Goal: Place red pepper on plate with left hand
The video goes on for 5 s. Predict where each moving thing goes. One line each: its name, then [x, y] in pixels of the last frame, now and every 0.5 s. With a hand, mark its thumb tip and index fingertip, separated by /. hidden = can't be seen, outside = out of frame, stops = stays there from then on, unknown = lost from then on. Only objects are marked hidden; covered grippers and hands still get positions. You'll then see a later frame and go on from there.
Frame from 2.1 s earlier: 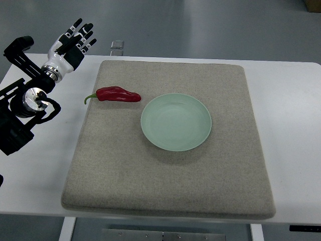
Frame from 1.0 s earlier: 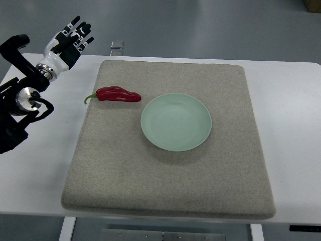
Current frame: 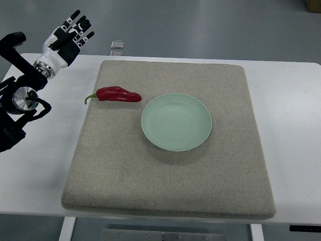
five-fingered robot hand: [88, 22]/[79, 11] [91, 26]/[82, 6] [102, 56]/[98, 20] [103, 67]/[106, 26] [106, 54]/[105, 7] [111, 73]/[118, 29] [103, 99]/[125, 62] [108, 102]/[129, 69] [109, 104]/[128, 76] [112, 104]/[128, 84] [113, 104]/[127, 88]

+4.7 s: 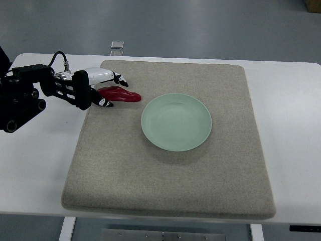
red pepper: [116, 94] [117, 95] [114, 97] [134, 93] [154, 88] [174, 104] [182, 115] [181, 120] stops
five-fingered robot hand: [113, 105]/[128, 86] [114, 103]/[126, 90] [112, 102]/[123, 92] [133, 98]/[144, 87] [153, 93]/[164, 83] [171, 109]/[184, 100] [179, 120]/[193, 112] [176, 125]/[197, 109] [163, 105]/[181, 83] [147, 66]/[146, 42] [131, 27]/[111, 1]

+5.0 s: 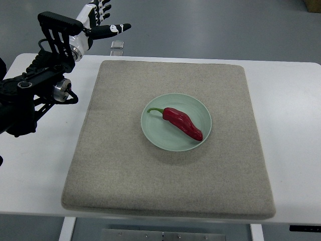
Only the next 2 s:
five-fingered robot hand: [130, 26]/[109, 0] [107, 23]/[86, 6] [84, 21]/[63, 12] [81, 21]/[61, 14] [83, 22]/[63, 16]

